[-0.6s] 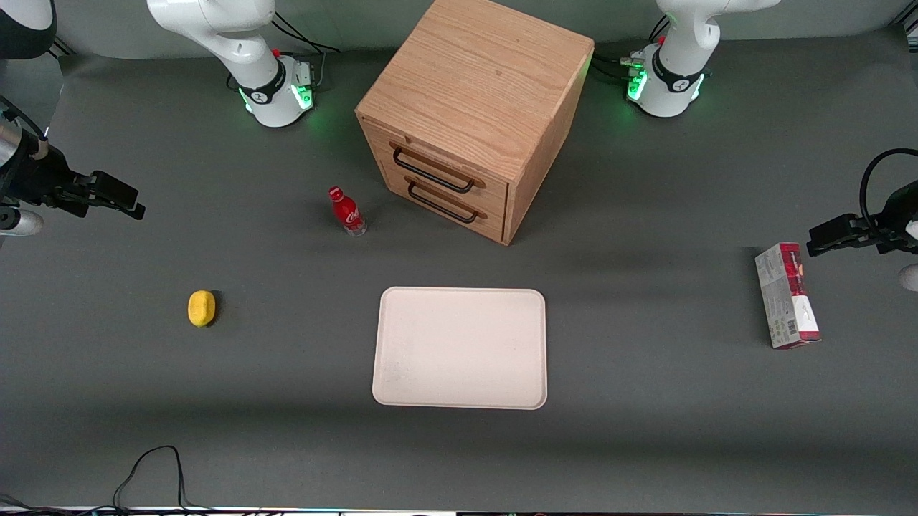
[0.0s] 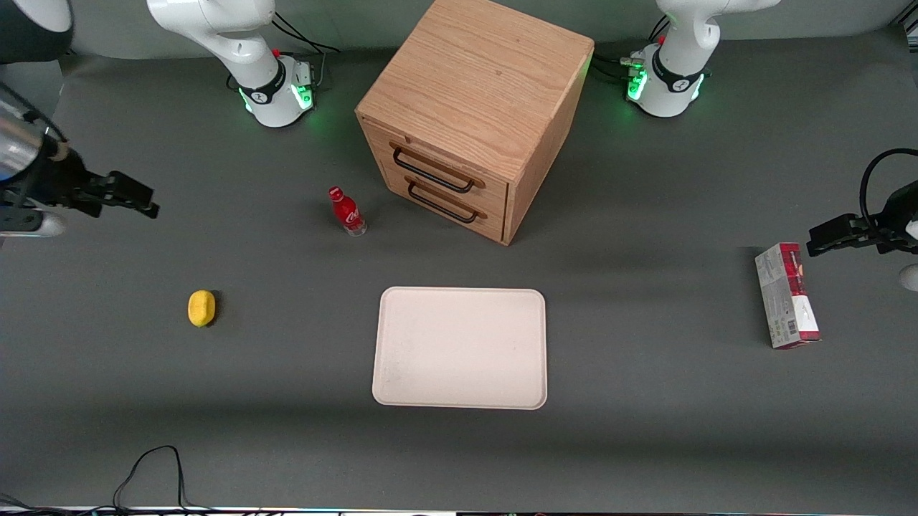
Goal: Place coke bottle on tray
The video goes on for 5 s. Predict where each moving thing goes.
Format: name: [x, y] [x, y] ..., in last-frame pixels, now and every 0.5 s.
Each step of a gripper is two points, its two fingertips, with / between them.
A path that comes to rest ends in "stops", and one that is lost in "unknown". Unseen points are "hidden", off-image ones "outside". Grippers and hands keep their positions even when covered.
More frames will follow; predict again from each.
red coke bottle: [347, 212] [347, 212] [347, 212] [347, 212] [347, 212] [346, 213] [323, 223] [301, 233] [291, 251] [332, 300] [372, 349]
gripper: [106, 211]/[158, 213] [201, 201]/[251, 201] [264, 195]/[309, 195] [302, 207]/[341, 207] [317, 203]/[355, 202] [332, 204]/[347, 204] [330, 206]/[345, 206] [284, 206]/[302, 207] [246, 236]/[266, 237] [281, 290]/[301, 290] [353, 343]/[371, 343]

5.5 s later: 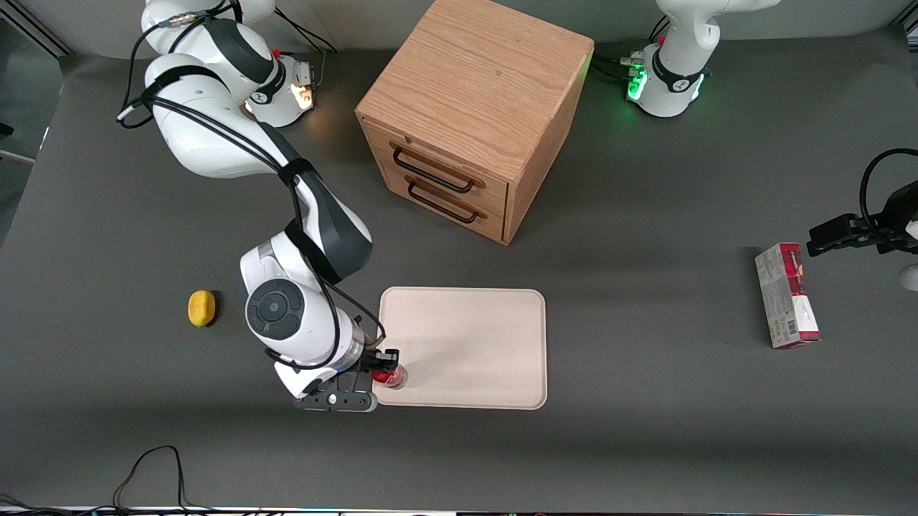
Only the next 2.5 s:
gripper: [369, 367]/[386, 368] [372, 372]/[389, 372] [358, 375]/[397, 376] [332, 365]/[378, 365] [191, 305]/[243, 305] [93, 220]/[143, 226]

